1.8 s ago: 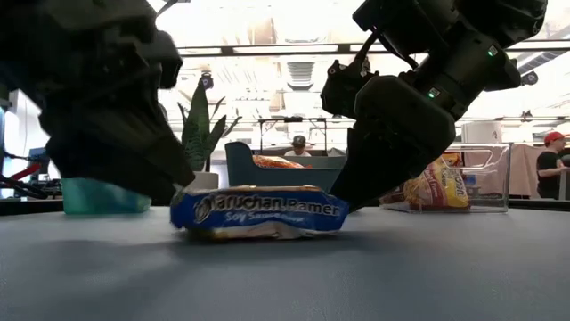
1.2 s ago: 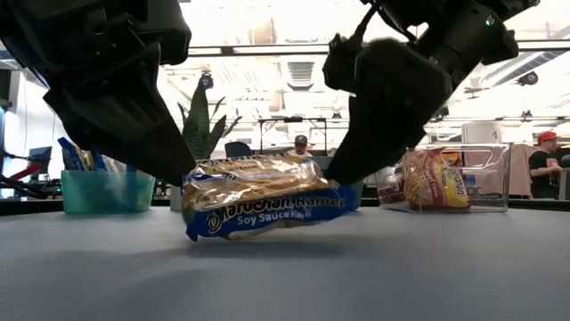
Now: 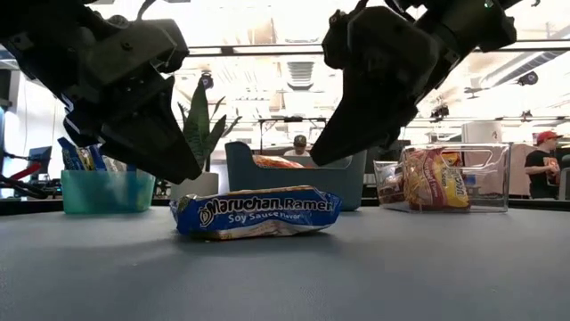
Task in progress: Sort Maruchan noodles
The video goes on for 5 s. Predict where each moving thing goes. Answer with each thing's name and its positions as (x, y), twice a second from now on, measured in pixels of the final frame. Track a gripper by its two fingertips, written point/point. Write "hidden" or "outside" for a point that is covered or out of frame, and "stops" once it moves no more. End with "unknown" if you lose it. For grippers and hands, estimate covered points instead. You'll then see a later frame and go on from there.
blue Maruchan soy sauce ramen packet: (256, 212) (256, 212) (255, 215) (259, 210) (260, 209) (260, 209) (260, 210) (261, 210) (262, 208) (265, 203) (262, 189)
robot's left gripper: (181, 179)/(194, 174) (186, 178)/(201, 173) (182, 171)/(199, 162) (147, 183)/(163, 178) (172, 142)/(165, 137) (178, 156)/(177, 135) (184, 184)/(191, 164) (201, 207)/(210, 183) (213, 203)/(221, 184) (215, 194)/(220, 177) (216, 172)/(219, 157)
robot's right gripper: (314, 158)/(316, 163) (302, 171)/(302, 171) (303, 203)/(303, 203) (316, 212)/(316, 212) (318, 215)/(318, 215) (318, 215)/(318, 215) (318, 215)/(318, 215) (317, 214)/(317, 214) (316, 213)/(316, 213) (317, 190)/(317, 195) (322, 109)/(322, 126)

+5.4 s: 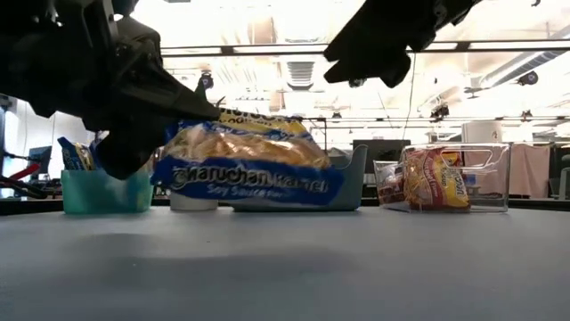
blue Maruchan soy sauce ramen packet: (249, 160) (216, 177) (182, 194) (148, 210) (148, 210) (147, 211) (147, 211) (148, 210) (150, 208) (149, 211) (159, 208)
robot's left gripper: (215, 131)/(217, 118) (215, 104)/(216, 91) (199, 78)/(200, 65) (172, 124)/(175, 116) (155, 132)/(157, 125) (116, 181)/(131, 166) (113, 195)/(133, 178) (108, 195)/(130, 177) (102, 196)/(126, 179) (115, 214)/(141, 197) (125, 205)/(141, 194)
robot's right gripper: (325, 59)/(325, 79) (332, 56)/(332, 74) (333, 58)/(332, 76) (282, 120)/(285, 125) (218, 167)/(218, 167) (214, 184)/(214, 184) (205, 193)/(205, 193) (215, 213)/(215, 213) (221, 222)/(221, 222) (220, 221)/(220, 221) (222, 204)/(222, 204)

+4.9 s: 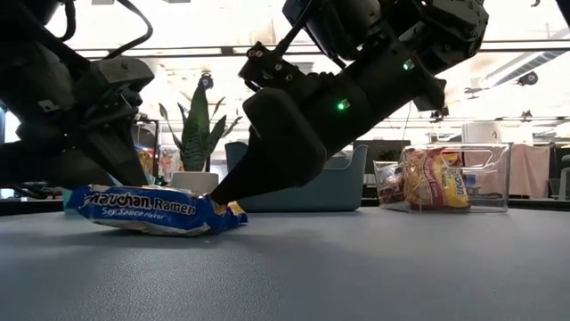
blue Maruchan soy sauce ramen packet: (155, 210) (173, 198) (183, 188) (193, 182) (195, 194) (191, 213) (191, 213) (191, 214) (190, 210) (184, 201) (182, 198)
robot's left gripper: (123, 207)/(141, 195) (137, 188)/(147, 180) (156, 154)/(164, 147) (163, 143)/(170, 136) (190, 104)/(198, 95) (171, 110)/(173, 102) (161, 131)/(162, 126) (158, 197)/(158, 194) (132, 220)/(131, 218) (122, 227)/(121, 225) (123, 225)/(121, 222)
robot's right gripper: (221, 211)/(221, 211) (234, 171)/(239, 171) (256, 159)/(263, 162) (302, 124)/(305, 135) (303, 128)/(305, 136) (302, 126)/(309, 147) (295, 125)/(308, 154) (290, 155)/(307, 183) (274, 168)/(293, 200) (238, 161)/(260, 199) (214, 167)/(232, 197)

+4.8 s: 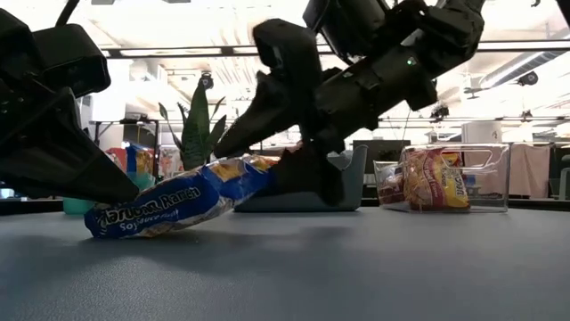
blue Maruchan soy sauce ramen packet: (183, 198) (179, 197) (177, 190) (180, 174) (182, 166) (182, 167) (177, 154) (171, 139) (155, 110) (140, 81) (117, 92)
robot's left gripper: (121, 227)/(120, 224) (123, 217)/(121, 214) (126, 194)/(123, 186) (145, 109)/(139, 87) (145, 115)/(139, 93) (157, 141)/(149, 115) (172, 151)/(168, 136) (175, 114)/(171, 97) (176, 45)/(177, 31) (139, 50)/(146, 47) (117, 72)/(126, 74)
robot's right gripper: (220, 156)/(241, 192) (214, 170)/(227, 191) (215, 170)/(226, 189) (225, 154)/(231, 165) (225, 149)/(230, 157) (226, 151)/(231, 159) (224, 148)/(230, 157) (256, 88)/(260, 113) (309, 17)/(308, 44) stops

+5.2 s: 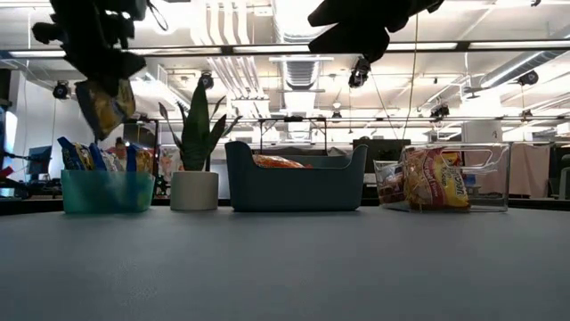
blue Maruchan soy sauce ramen packet: (106, 107) (109, 110) (119, 111) (119, 119) (126, 132) (126, 142) (126, 152) (127, 163) (126, 174) stops
robot's left gripper: (105, 85)/(113, 89) (112, 94)/(115, 100) (120, 98)/(119, 102) (123, 107)/(121, 110) (128, 122)/(126, 124) (127, 133)/(124, 133) (126, 146)/(123, 146) (128, 156)/(126, 157) (126, 153)/(123, 154) (150, 106)/(157, 102) (194, 32)/(195, 20)
robot's right gripper: (310, 23)/(310, 47) (311, 24)/(310, 47) (312, 26)/(310, 46) (310, 40)/(309, 53) (308, 48)/(308, 60) (308, 49)/(309, 62) (308, 49)/(309, 62) (308, 49)/(309, 62) (308, 49)/(309, 62) (311, 55)/(311, 66) (320, 49)/(319, 60)

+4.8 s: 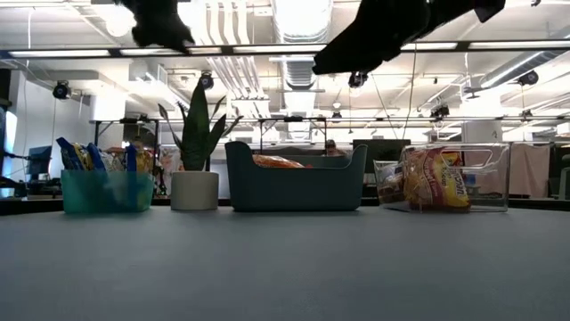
robot's left gripper: (186, 60)/(190, 50) (176, 13)/outside (152, 32)/(138, 14) (137, 52)/(128, 37) (131, 66)/(127, 60) (136, 83)/(136, 81) stops
robot's right gripper: (315, 61)/(313, 70) (344, 36)/(340, 49) (396, 41)/(387, 55) (440, 27)/(427, 42) (461, 29)/(447, 42) (454, 59)/(443, 68) (446, 82)/(441, 89) stops

